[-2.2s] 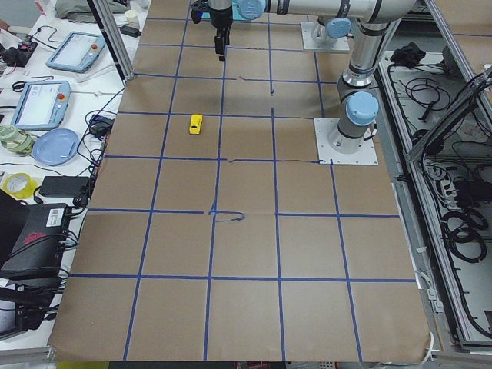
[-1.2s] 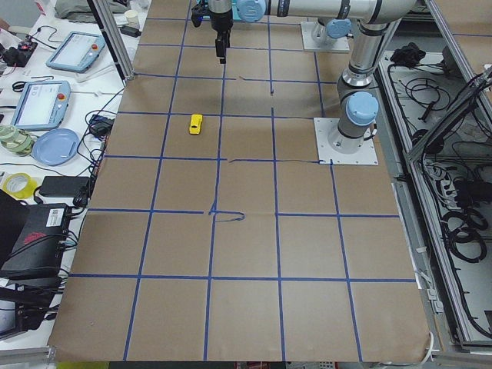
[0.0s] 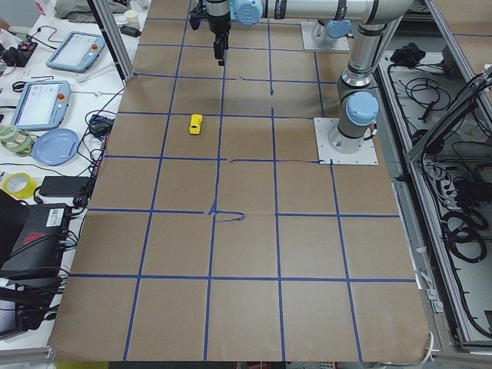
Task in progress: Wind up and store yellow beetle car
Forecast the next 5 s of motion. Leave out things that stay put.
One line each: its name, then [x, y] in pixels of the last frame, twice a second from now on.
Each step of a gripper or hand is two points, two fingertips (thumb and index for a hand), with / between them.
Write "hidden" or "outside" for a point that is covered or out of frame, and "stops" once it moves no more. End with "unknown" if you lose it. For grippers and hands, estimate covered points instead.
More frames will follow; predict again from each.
robot's left gripper: [223, 65]/[226, 50] [222, 66]/[225, 51] [222, 67]/[225, 52] [221, 67]/[224, 51] [220, 67]/[222, 52] [220, 69]/[219, 55] [221, 76]/[211, 63] [208, 86]/[192, 76] [204, 101]/[186, 94] [205, 115]/[187, 110] [205, 122]/[188, 118]

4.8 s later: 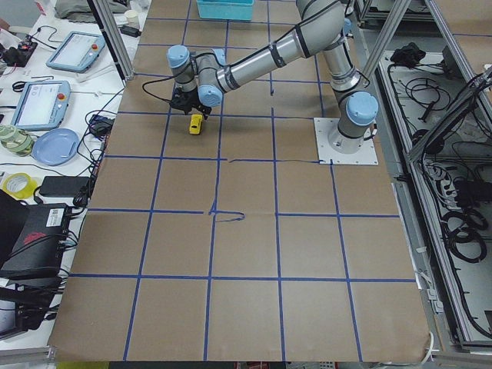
robot's left gripper: [206, 119]/[189, 115] [204, 124]/[187, 120] [203, 126]/[188, 123] [197, 124]/[189, 122] [197, 124]/[188, 123] [198, 124]/[188, 123] [198, 125]/[189, 125] [199, 126]/[190, 126] stops

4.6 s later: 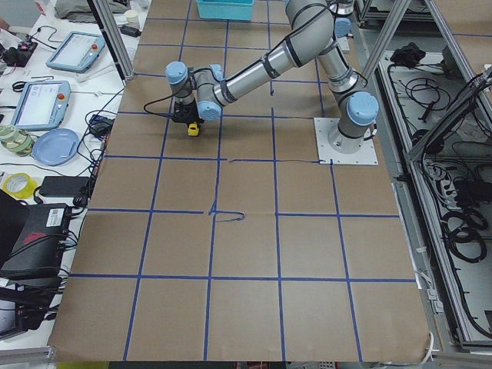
yellow beetle toy car: [194, 126] [194, 129] [193, 131] [193, 133] [193, 135] [192, 137] [192, 140] [194, 133] [196, 121] [202, 90] [206, 69]
human hand: [10, 28]/[12, 32] [10, 28]/[12, 32] [10, 28]/[12, 32] [10, 28]/[12, 32] [10, 28]/[12, 32] [10, 28]/[12, 32] [10, 28]/[12, 32] [10, 28]/[12, 32] [10, 28]/[12, 32] [24, 35]/[22, 41] [28, 39]/[24, 45]
robot's left gripper: [200, 128]/[191, 127] [199, 131]/[190, 130] [199, 133]/[190, 132] [199, 135]/[189, 134] [198, 138]/[189, 137] [198, 139]/[189, 139] [198, 143]/[189, 142] [198, 142]/[187, 142] [200, 131]/[180, 129] [200, 116]/[183, 107] [208, 89]/[200, 74]

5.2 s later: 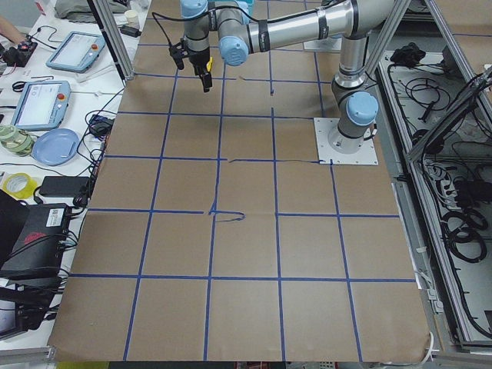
yellow beetle toy car: [208, 64] [208, 57] [209, 52] [209, 52] [209, 52] [209, 52] [209, 51] [208, 49] [208, 38] [209, 10] hidden
robot's left gripper: [211, 80]/[208, 64] [220, 72]/[220, 56] [228, 68]/[231, 52] [233, 70]/[235, 55] [234, 71]/[236, 56] [235, 72]/[237, 57] [237, 73]/[239, 58] [238, 73]/[240, 58] stops
robot's right gripper: outside outside [220, 16]/[213, 6] [220, 30]/[207, 24] [215, 42]/[199, 39] [214, 52]/[198, 51] [217, 51]/[202, 52] [214, 53]/[206, 53] [211, 41]/[203, 40] [213, 8]/[205, 6] outside

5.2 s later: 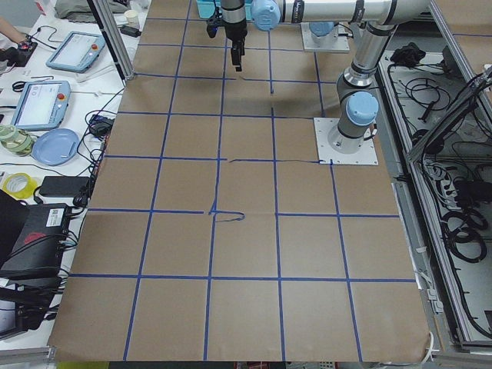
robot's right gripper: outside outside [229, 0]/outside [232, 3]/[223, 3] outside outside outside outside outside outside outside

